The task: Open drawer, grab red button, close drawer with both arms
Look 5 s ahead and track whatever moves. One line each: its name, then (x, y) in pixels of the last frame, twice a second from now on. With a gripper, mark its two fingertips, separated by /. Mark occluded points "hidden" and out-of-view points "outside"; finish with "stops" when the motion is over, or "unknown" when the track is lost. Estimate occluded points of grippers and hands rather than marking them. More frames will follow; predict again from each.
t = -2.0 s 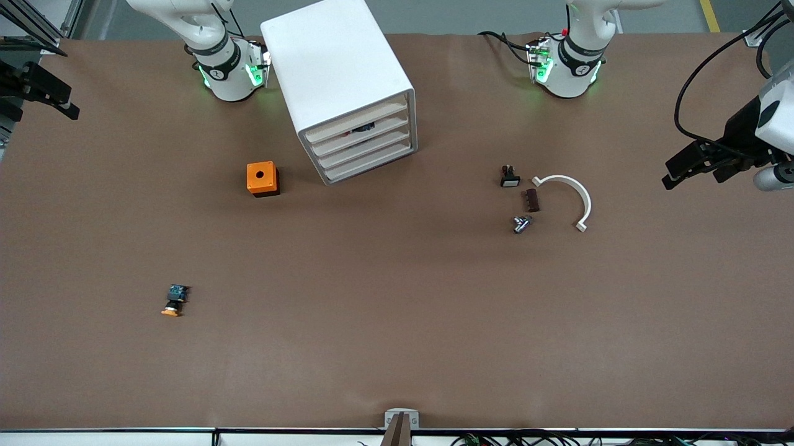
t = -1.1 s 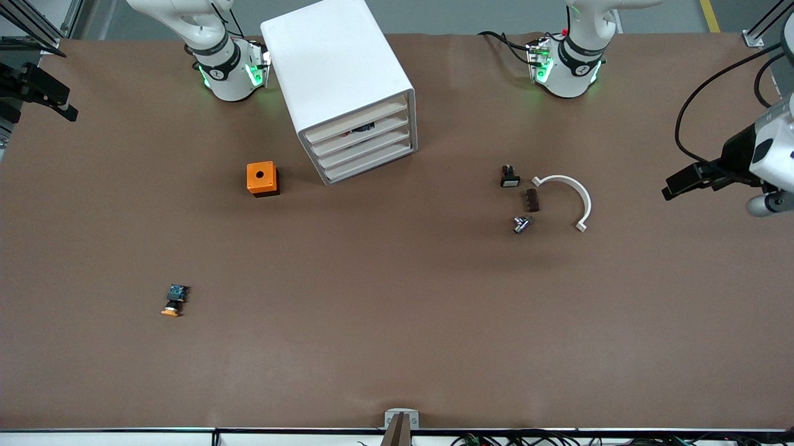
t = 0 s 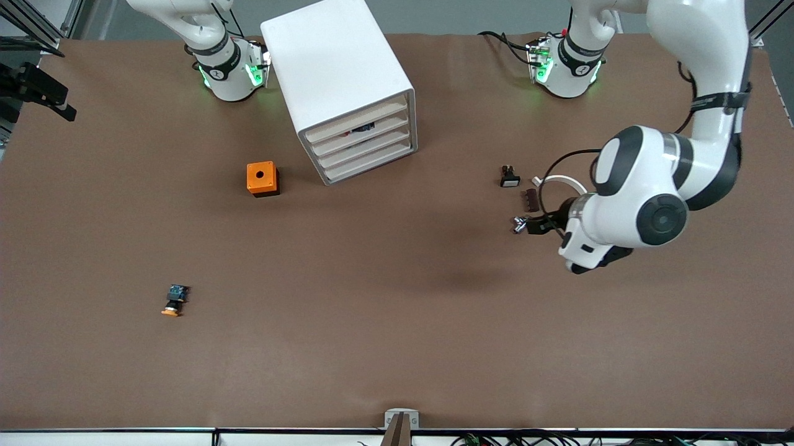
red push button: (361, 126) (361, 126) (361, 126) (361, 126) (361, 126) (361, 127) (362, 129) (368, 142) (379, 163) (385, 178) (385, 178)
white drawer: (347, 105) (347, 105) (347, 105) (347, 105) (347, 105) (347, 106) (348, 108) (354, 121) (364, 142) (370, 155) (370, 155)
robot's left gripper: (531, 222)/(566, 208) (462, 201)/(488, 173) (427, 189)/(440, 157) (411, 164)/(415, 136) (396, 149)/(398, 127) (387, 126)/(387, 113) (389, 118)/(389, 116) (398, 134)/(398, 131) (410, 155)/(410, 152) (419, 170)/(419, 163) (418, 204)/(428, 176)
robot's right gripper: (20, 119)/(73, 117) (16, 120)/(70, 119) (44, 155)/(93, 154) (51, 173)/(96, 175) (57, 174)/(101, 179) (90, 177)/(129, 188) (115, 177)/(151, 196) (127, 161)/(160, 184) (250, 158)/(276, 187) (326, 151)/(347, 180) (354, 159)/(374, 187)

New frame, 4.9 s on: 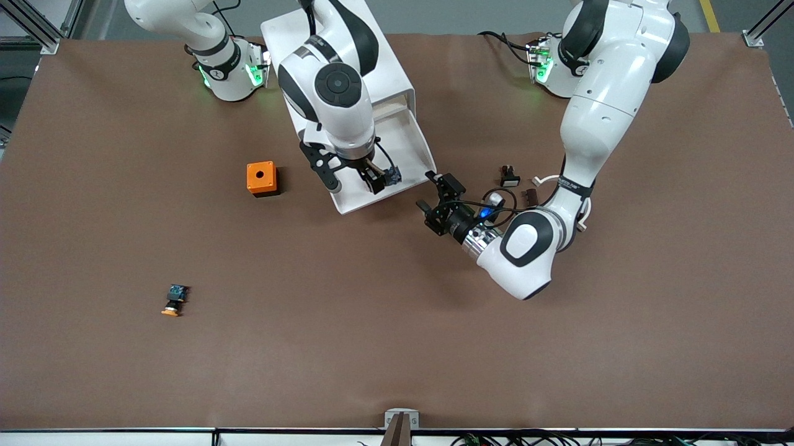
red push button: (385, 178) (385, 178) (385, 178) (385, 178) (384, 178) (329, 206) (242, 256) (205, 286) (201, 299) (206, 303) (215, 300)
white drawer: (370, 155) (370, 155) (370, 155) (370, 155) (370, 155) (370, 155) (370, 155) (368, 151) (362, 139) (356, 124) (350, 110)
robot's left gripper: (418, 198)/(426, 173) (426, 234)/(445, 203) (432, 255)/(455, 229) (425, 266)/(453, 244) (424, 262)/(454, 243) (416, 253)/(448, 234) (403, 240)/(434, 222) (383, 217)/(414, 201) (369, 195)/(400, 181) (360, 181)/(390, 165) (352, 164)/(380, 147)
robot's right gripper: (352, 159)/(372, 187) (371, 160)/(391, 187) (379, 160)/(397, 186) (379, 164)/(395, 186) (384, 171)/(392, 183) (324, 196)/(339, 204) (233, 241)/(251, 244) (206, 278)/(221, 281) (200, 295)/(214, 297) (202, 294)/(216, 295) (211, 291)/(225, 293)

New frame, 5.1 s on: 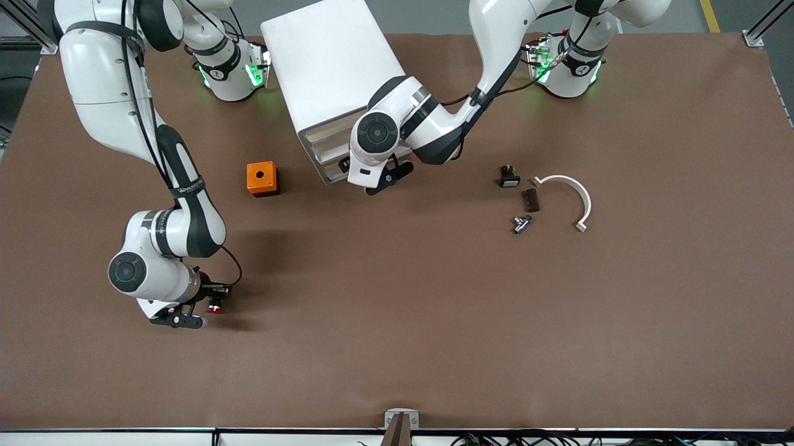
robot's left gripper: (351, 163)/(379, 145) (348, 158)/(375, 139) (351, 168)/(378, 148) (384, 205)/(414, 184) (461, 206)/(497, 189) (535, 198)/(576, 185) (574, 199)/(616, 188) (621, 185)/(665, 179) (640, 172)/(684, 165) (659, 180)/(702, 172) (667, 185)/(713, 180)
robot's right gripper: (212, 291)/(226, 293) (208, 292)/(231, 294) (179, 290)/(215, 291) (119, 235)/(162, 237) (92, 205)/(139, 207) (57, 198)/(104, 198) (49, 198)/(96, 198) (36, 178)/(86, 179) (27, 160)/(79, 159) (33, 155)/(85, 153) (38, 141)/(89, 141)

